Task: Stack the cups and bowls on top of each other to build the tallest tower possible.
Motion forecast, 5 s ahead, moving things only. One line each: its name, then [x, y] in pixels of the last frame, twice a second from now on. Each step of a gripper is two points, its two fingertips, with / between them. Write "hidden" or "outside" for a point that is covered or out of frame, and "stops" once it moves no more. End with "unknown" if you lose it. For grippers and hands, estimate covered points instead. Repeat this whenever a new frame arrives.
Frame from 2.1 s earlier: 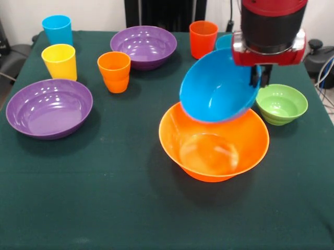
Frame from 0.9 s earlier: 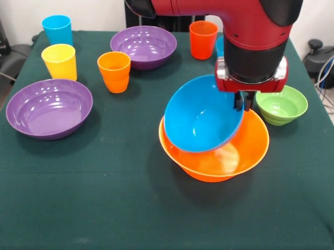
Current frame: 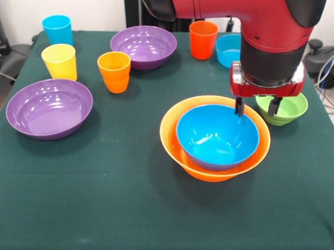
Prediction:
gripper: [271, 115]/[246, 115] [271, 115]/[247, 115] [279, 94]/[255, 94] [314, 74]/[288, 75] [320, 61]/[296, 62] [309, 66]/[286, 66] [299, 59]/[278, 59] [287, 56]/[267, 56] [283, 58]/[264, 58] [280, 61]/[262, 61] [275, 61]/[257, 61]

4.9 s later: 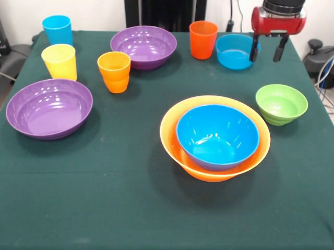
gripper: [276, 61]/[258, 61] [264, 60]/[247, 59] [256, 61]/[239, 60] [258, 65]/[240, 64] [261, 64]/[243, 64] [260, 64]/[242, 64] [258, 59]/[240, 59] [261, 48]/[244, 48] [266, 38]/[249, 37] [270, 34]/[254, 33] [272, 34]/[255, 34]

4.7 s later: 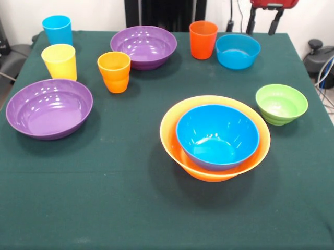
gripper: [271, 34]/[255, 34] [273, 36]/[257, 35] [270, 43]/[254, 41] [267, 47]/[251, 46] [266, 48]/[250, 46] [263, 49]/[248, 48] [261, 51]/[246, 50] [263, 51]/[248, 50] [261, 51]/[247, 50] [260, 51]/[246, 50] [257, 52]/[242, 51]

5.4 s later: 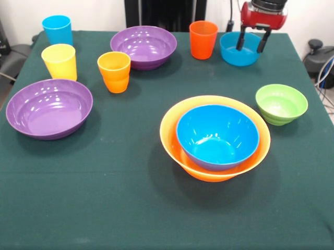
gripper: [259, 52]/[244, 50] [265, 51]/[250, 49] [272, 56]/[256, 54] [276, 58]/[261, 56] [275, 60]/[260, 58] [274, 59]/[258, 57] [275, 57]/[260, 55] [275, 57]/[259, 55] [279, 59]/[263, 57] [270, 53]/[254, 51] [264, 44]/[249, 42]

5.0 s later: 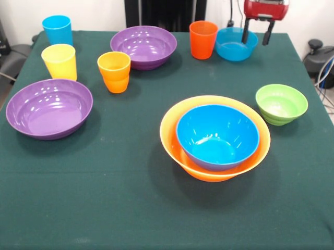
small translucent blue bowl: [236, 44] [236, 44] [236, 44] [236, 44] [236, 44] [236, 44] [235, 43] [234, 42] [232, 42] [227, 42] [226, 43]
red-orange cup: [203, 40] [203, 40] [203, 40] [203, 40] [203, 40] [203, 40] [203, 39] [202, 39] [200, 39] [193, 35] [191, 35]
gripper: [264, 44]/[249, 42] [270, 33]/[254, 31] [275, 30]/[259, 29] [270, 33]/[255, 32] [265, 38]/[250, 36] [260, 43]/[245, 41] [258, 46]/[243, 44] [255, 47]/[241, 46] [253, 49]/[239, 47] [244, 49]/[244, 49] [244, 49]/[244, 49]

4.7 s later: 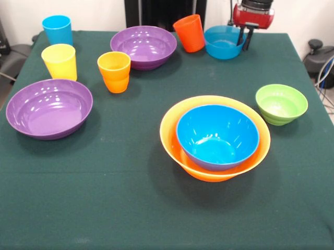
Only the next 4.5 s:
small translucent blue bowl: [225, 42] [226, 43] [236, 36] [243, 30] [246, 29] [247, 28] [254, 31] [262, 41] [258, 54] [251, 67]
red-orange cup: [190, 33] [191, 36] [196, 38] stops
gripper: [244, 49]/[244, 49] [245, 49]/[245, 49] [258, 39]/[258, 39] [266, 33]/[266, 33] [270, 32]/[270, 32] [272, 30]/[272, 30] [281, 35]/[281, 35] [296, 45]/[296, 45] [292, 59]/[292, 59] [282, 70]/[282, 70]

